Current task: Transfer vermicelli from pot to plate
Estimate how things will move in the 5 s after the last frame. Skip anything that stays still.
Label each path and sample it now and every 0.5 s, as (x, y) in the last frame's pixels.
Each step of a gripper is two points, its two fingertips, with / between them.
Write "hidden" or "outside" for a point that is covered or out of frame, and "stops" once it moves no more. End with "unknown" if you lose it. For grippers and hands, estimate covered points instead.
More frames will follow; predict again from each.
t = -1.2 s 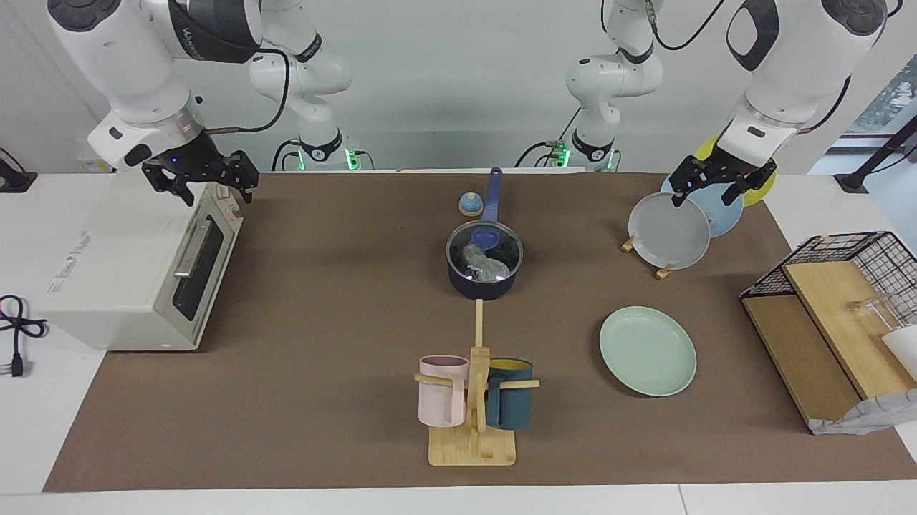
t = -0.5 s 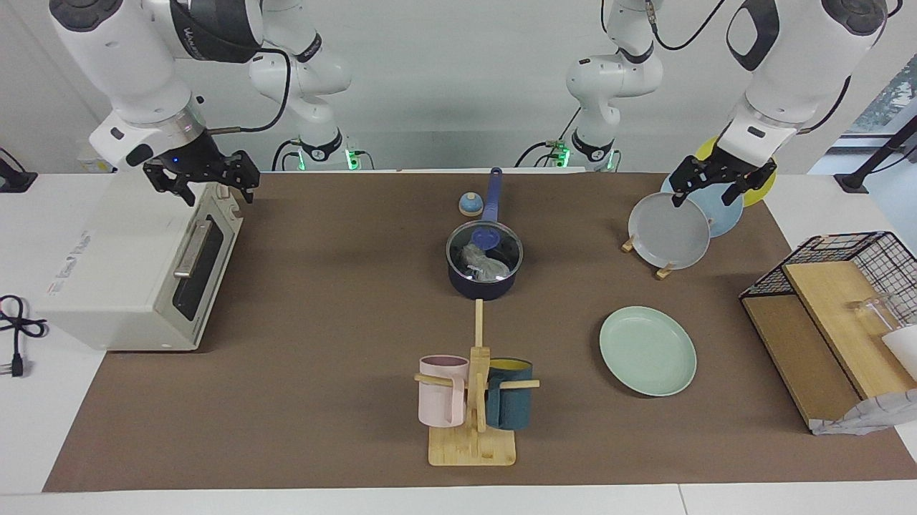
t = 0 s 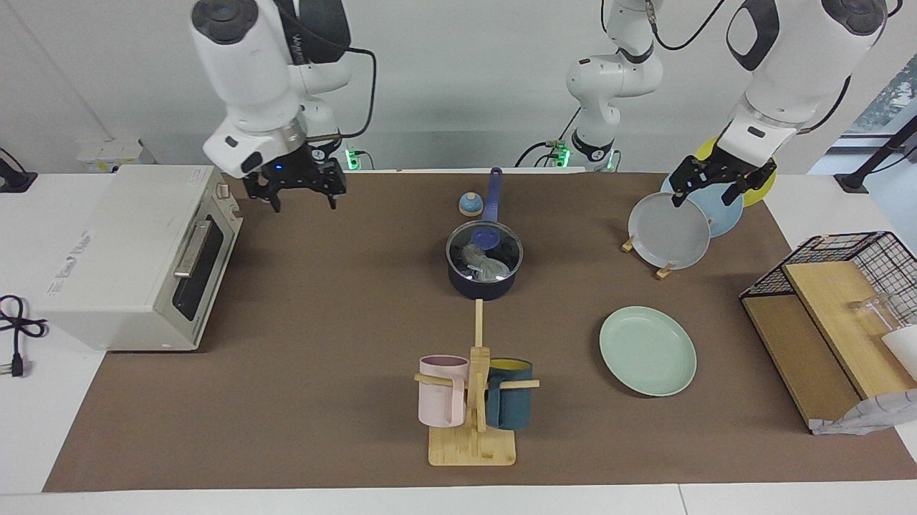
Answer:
glass lid with blue knob: (484, 249) (484, 249) (484, 249) (484, 249) (484, 249) (484, 249) (484, 249) (476, 251) (444, 259) (373, 282) (323, 309)
robot's left gripper: (680, 204)/(726, 201) (680, 204)/(726, 201) (680, 204)/(726, 201) (680, 204)/(726, 201) (680, 204)/(726, 201) (680, 204)/(726, 201) (680, 204)/(726, 201) (680, 204)/(726, 201) (626, 206)/(672, 202) (477, 240)/(516, 237) (459, 263)/(495, 260)
robot's right gripper: (281, 209)/(332, 206) (401, 228)/(447, 228) (455, 226)/(498, 226) (473, 242)/(514, 243) (468, 245)/(507, 247) (469, 246)/(502, 247) (471, 247)/(498, 247) (461, 245)/(490, 245) (412, 258)/(443, 255) (326, 288)/(358, 282) (295, 316)/(326, 308)

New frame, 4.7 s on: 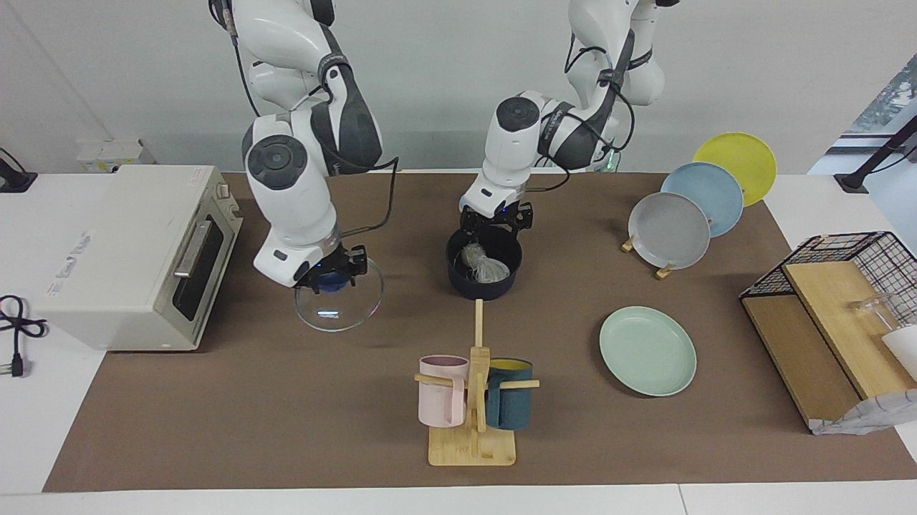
glass lid with blue knob: (338, 293) (312, 322) (311, 342) stops
white vermicelli bundle: (484, 265) (484, 266) (486, 267) (519, 276) (602, 309) (656, 335) (653, 345) stops
robot's left gripper: (466, 255)/(503, 252) (461, 265)/(491, 263) (476, 264)/(486, 263) (544, 237)/(554, 236) (662, 296)/(671, 295) (651, 322)/(660, 322) (645, 336)/(655, 337) (653, 308)/(694, 309) (690, 217)/(734, 213) (670, 201)/(714, 197) (675, 198)/(720, 195)
robot's right gripper: (298, 300)/(331, 292) (290, 328)/(320, 319) (293, 340)/(322, 331) (295, 340)/(324, 331) (285, 335)/(328, 322) (254, 271)/(302, 258) (221, 217)/(271, 208) (216, 211)/(267, 204) (205, 201)/(256, 195) stops

